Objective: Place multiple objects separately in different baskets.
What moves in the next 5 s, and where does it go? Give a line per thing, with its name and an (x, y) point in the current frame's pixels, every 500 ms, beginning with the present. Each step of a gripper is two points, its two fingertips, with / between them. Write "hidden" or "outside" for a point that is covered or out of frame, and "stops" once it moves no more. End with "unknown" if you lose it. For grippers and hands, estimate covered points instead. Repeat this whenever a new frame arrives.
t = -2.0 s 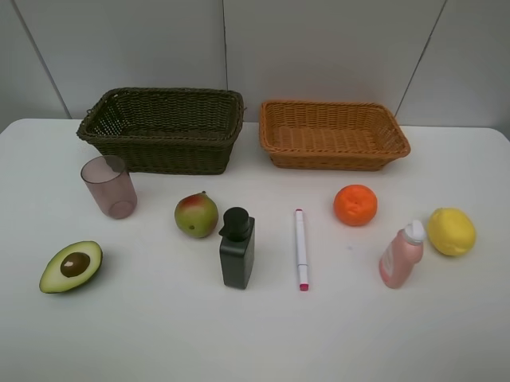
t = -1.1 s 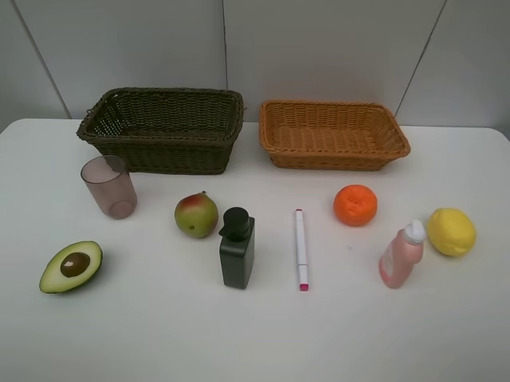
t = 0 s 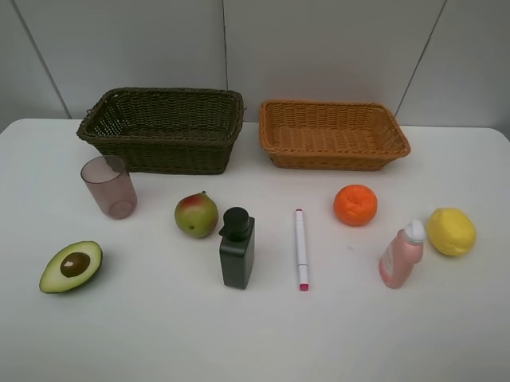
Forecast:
yellow lemon: (451, 232) (451, 232) (451, 232) (451, 232) (451, 232) (451, 232) (451, 232) (451, 232) (454, 234) (459, 238) (452, 209)
black robot gripper: outside outside outside (494, 168)/(508, 160) (451, 190)/(508, 182) (431, 214)/(498, 204) (422, 226)/(484, 219) (417, 234)/(476, 233) (424, 242)/(478, 238) (436, 251)/(480, 240) (432, 223)/(472, 211)

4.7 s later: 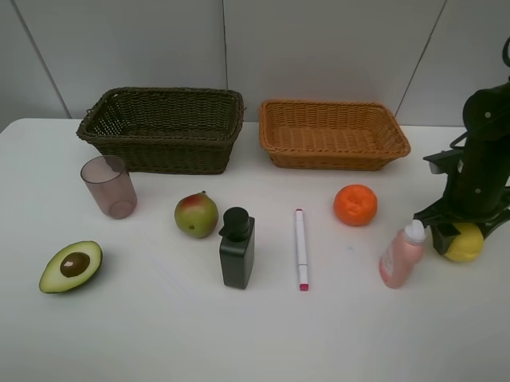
yellow lemon: (461, 240) (447, 192) (434, 145) (420, 98) (404, 105) (387, 115) (376, 124) (372, 133) stops
black robot gripper: (441, 254)/(481, 240) (428, 206)/(468, 194) (414, 158)/(455, 147) (401, 109)/(442, 101) (386, 115)/(423, 108) (370, 122)/(404, 117) (359, 127)/(392, 123) (354, 128)/(393, 123) (355, 145)/(396, 142) (357, 165)/(400, 165) (359, 186)/(403, 188)

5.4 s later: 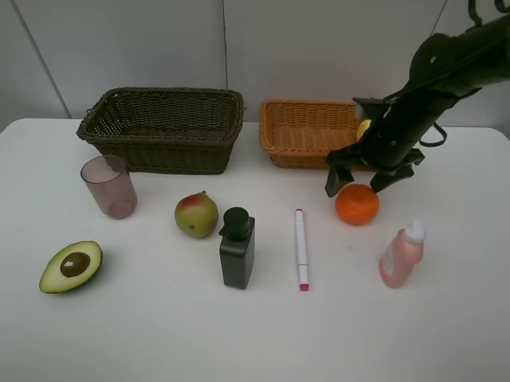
orange tangerine: (357, 205) (356, 209) (357, 209) (359, 209) (365, 184) (364, 115) (348, 91) (332, 105) (334, 118) (333, 127) (331, 126)
black robot gripper: (330, 197)/(375, 192) (333, 210)/(376, 204) (335, 213)/(378, 207) (338, 215)/(380, 208) (343, 191)/(386, 183) (342, 121)/(388, 113) (328, 97)/(371, 90) (314, 110)/(351, 103) (316, 122)/(352, 114) (317, 123)/(355, 116) (323, 112)/(363, 106)

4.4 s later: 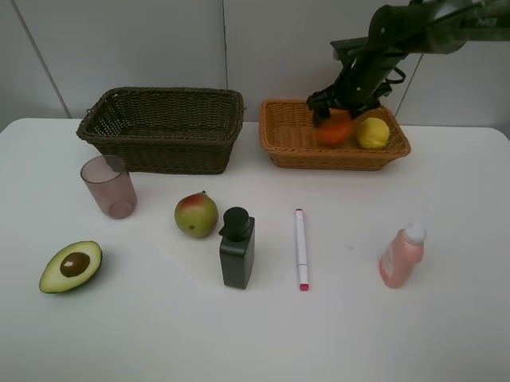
pink bottle with white cap: (402, 255) (402, 255) (402, 255) (402, 255) (402, 255) (402, 255) (402, 255) (400, 255) (396, 255) (385, 255) (388, 255)
black robot gripper: (316, 125)/(353, 119) (322, 114)/(362, 108) (327, 104)/(370, 97) (338, 102)/(388, 98) (354, 106)/(413, 106) (371, 162)/(433, 159) (373, 220)/(436, 217) (373, 244)/(431, 244) (376, 244)/(416, 247) (378, 242)/(407, 245) (381, 243)/(410, 246)

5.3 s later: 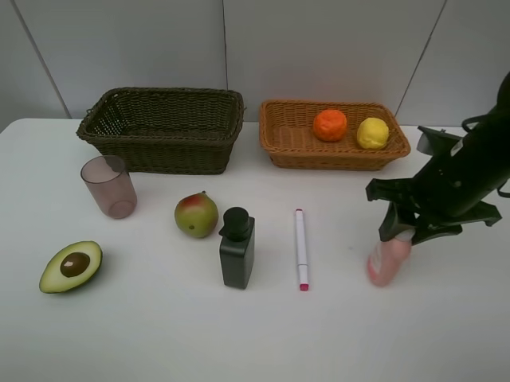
pink bottle with white cap: (390, 254) (379, 194) (328, 123) (284, 118) (241, 113) (205, 112) (199, 121) (194, 130) stops
black robot gripper: (383, 240)/(412, 244) (373, 180)/(403, 182) (324, 106)/(352, 107) (279, 103)/(306, 104) (235, 100)/(259, 100) (198, 97)/(223, 98) (190, 94)/(225, 97) (181, 91)/(227, 97) (188, 78)/(242, 82) (199, 64)/(260, 65) (234, 100)/(298, 90)

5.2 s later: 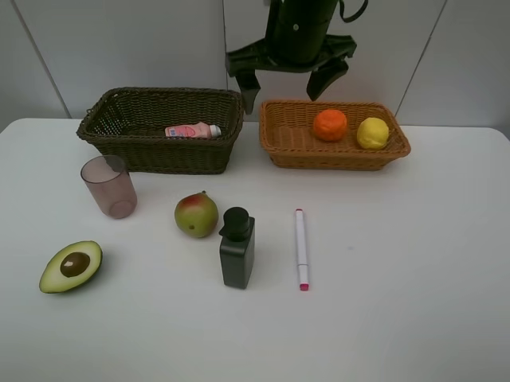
white marker with pink ends: (301, 250) (301, 250) (301, 250) (301, 250) (301, 250) (302, 250) (304, 250) (311, 250) (319, 252) (331, 254) (335, 241)
black robot gripper: (249, 114)/(312, 100) (277, 177)/(338, 169) (284, 213)/(344, 213) (284, 231)/(342, 231) (284, 240)/(342, 238) (287, 241)/(343, 238) (294, 242)/(346, 237) (306, 242)/(339, 237) (313, 242)/(334, 238) (318, 238)/(331, 235) (322, 225)/(335, 223)

